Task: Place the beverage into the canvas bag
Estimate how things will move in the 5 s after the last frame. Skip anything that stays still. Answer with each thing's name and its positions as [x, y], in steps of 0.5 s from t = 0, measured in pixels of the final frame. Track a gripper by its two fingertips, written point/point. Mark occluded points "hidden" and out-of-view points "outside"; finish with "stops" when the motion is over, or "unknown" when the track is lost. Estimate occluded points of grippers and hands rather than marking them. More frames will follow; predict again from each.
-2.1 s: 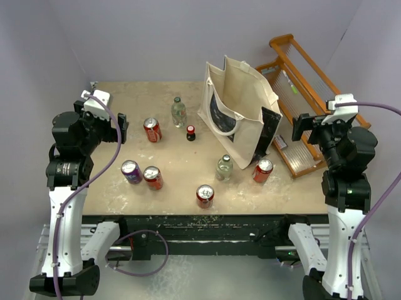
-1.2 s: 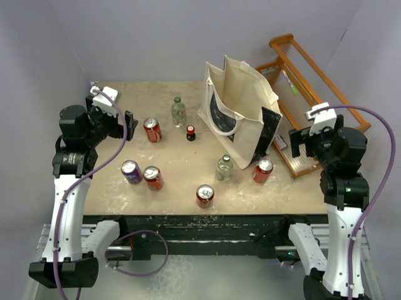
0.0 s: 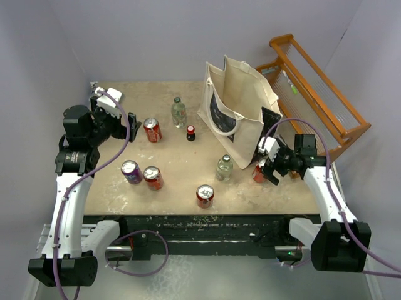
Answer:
canvas tote bag: [240, 112] [240, 112] [240, 112] [240, 112] [240, 112] [240, 113] [242, 114] [249, 119] [255, 135] [255, 140] [251, 140]
red cola can: [263, 171] [262, 171] [265, 162] [269, 141] [274, 108] [267, 93] [259, 91] [261, 91] [265, 94] [264, 101] [260, 110]
robot's left gripper: [118, 111]/[141, 122] [118, 111]/[141, 121] [131, 112]/[151, 125] [171, 97]/[187, 111] [203, 65]/[221, 72] [211, 79]/[220, 81] [224, 94]/[224, 94] [237, 108]/[237, 108] [238, 111]/[238, 111] [240, 113]/[240, 113] [229, 103]/[240, 105]
robot's right gripper: [262, 175]/[272, 156] [259, 175]/[266, 158] [260, 172]/[266, 159] [270, 145]/[282, 129] [273, 113]/[288, 98] [265, 96]/[278, 83] [257, 94]/[270, 81] [260, 93]/[274, 82] [263, 96]/[278, 84] [262, 103]/[276, 90] [257, 113]/[268, 100]

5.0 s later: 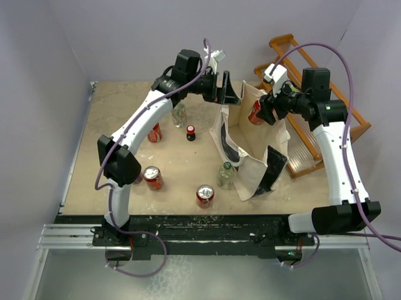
red cola can: [259, 111] [253, 118] [249, 120] [246, 119] [245, 125] [246, 132] [243, 134] [238, 137] [238, 135] [238, 131] [238, 130]
robot's left gripper: [228, 100]/[240, 103] [226, 90]/[237, 103] [235, 93]/[240, 103] [233, 94]/[235, 96] [235, 95]/[236, 97] [232, 95]/[234, 96] [233, 98]/[235, 99] [232, 99]/[234, 101] [231, 100]/[233, 101] stops
robot's right gripper: [257, 113]/[267, 100] [251, 119]/[260, 106] [247, 123]/[257, 110] [243, 120]/[252, 107] [241, 128]/[249, 116] [242, 136]/[251, 124] [239, 135]/[247, 124] [234, 141]/[242, 130] [234, 136]/[243, 126] [234, 132]/[245, 123] [233, 130]/[244, 121]

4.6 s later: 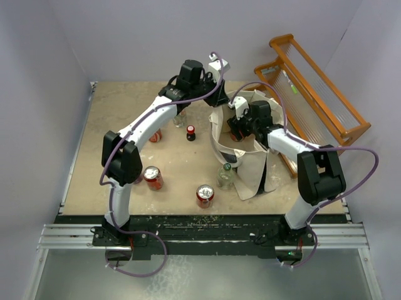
robot's left gripper: [229, 101]/[230, 102] [228, 101]/[229, 102] [229, 100]/[230, 101] [229, 99]/[231, 100] [230, 98]/[231, 99] [230, 98]/[231, 98] [230, 97]/[232, 99] [226, 92]/[238, 102] [184, 72]/[199, 83] [164, 90]/[181, 101] [140, 96]/[159, 104]
robot's right gripper: [233, 131]/[244, 122] [233, 130]/[244, 121] [233, 130]/[246, 119] [233, 130]/[247, 118] [235, 131]/[249, 118] [236, 128]/[250, 115] [238, 114]/[254, 101] [240, 106]/[257, 91] [231, 112]/[243, 94] [217, 143]/[220, 121] [204, 191]/[197, 168]

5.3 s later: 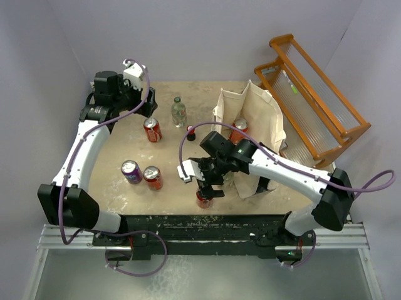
red cola can: [205, 196] [204, 196] [204, 196] [193, 168] [206, 129] [238, 108] [246, 117] [239, 125] [236, 129] [236, 130] [234, 133]
robot's left gripper: [138, 96]/[157, 105] [138, 99]/[158, 108] [140, 99]/[159, 108] [144, 94]/[162, 104] [153, 88]/[170, 98] [190, 94]/[202, 105] [213, 100]/[221, 104] [217, 102]/[222, 103] [221, 105]/[221, 105] stops
robot's right gripper: [205, 199]/[198, 177] [205, 204]/[199, 186] [204, 203]/[200, 188] [191, 178]/[188, 160] [204, 125]/[212, 107] [245, 103]/[260, 89] [243, 120]/[255, 106] [236, 127]/[244, 112] [233, 130]/[239, 115] [234, 135]/[240, 121] [231, 135]/[237, 122]

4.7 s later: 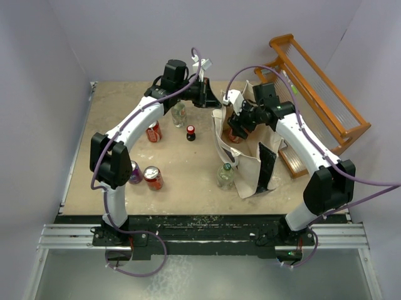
red cola can: [236, 130] [232, 136] [230, 137] [230, 136] [229, 136] [238, 139] [240, 147] stops
robot's right gripper: [233, 133]/[240, 119] [230, 139]/[236, 126] [229, 141]/[236, 129] [227, 138]/[235, 127] [227, 138]/[234, 126] [226, 136]/[234, 124] [226, 135]/[235, 121] [226, 136]/[236, 120] [227, 132]/[238, 115] [228, 126]/[240, 109] [230, 122]/[243, 104]

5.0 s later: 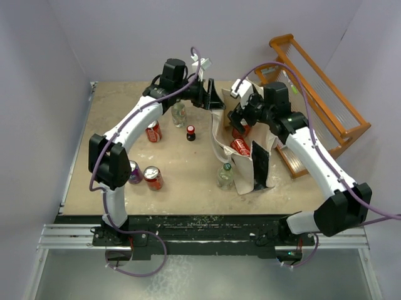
clear glass bottle with green cap: [226, 176] [226, 176] [226, 176] [226, 176] [225, 176] [225, 177] [221, 176] [210, 163] [213, 141] [233, 124] [254, 106]
robot's left gripper: [217, 104]/[226, 107] [200, 90]/[211, 100] [157, 89]/[173, 98] [153, 95]/[170, 105] [153, 95]/[170, 105] [153, 95]/[170, 105] [154, 96]/[171, 106] [155, 97]/[170, 108] [155, 98]/[170, 108] [156, 98]/[171, 108] [175, 99]/[188, 110]
robot's right gripper: [230, 122]/[242, 104] [227, 121]/[235, 100] [198, 177]/[193, 156] [214, 179]/[210, 161] [226, 177]/[223, 163] [226, 176]/[224, 168] [224, 176]/[223, 170] [211, 160]/[211, 153] [205, 129]/[207, 121] [223, 96]/[228, 88] [252, 87]/[258, 82]

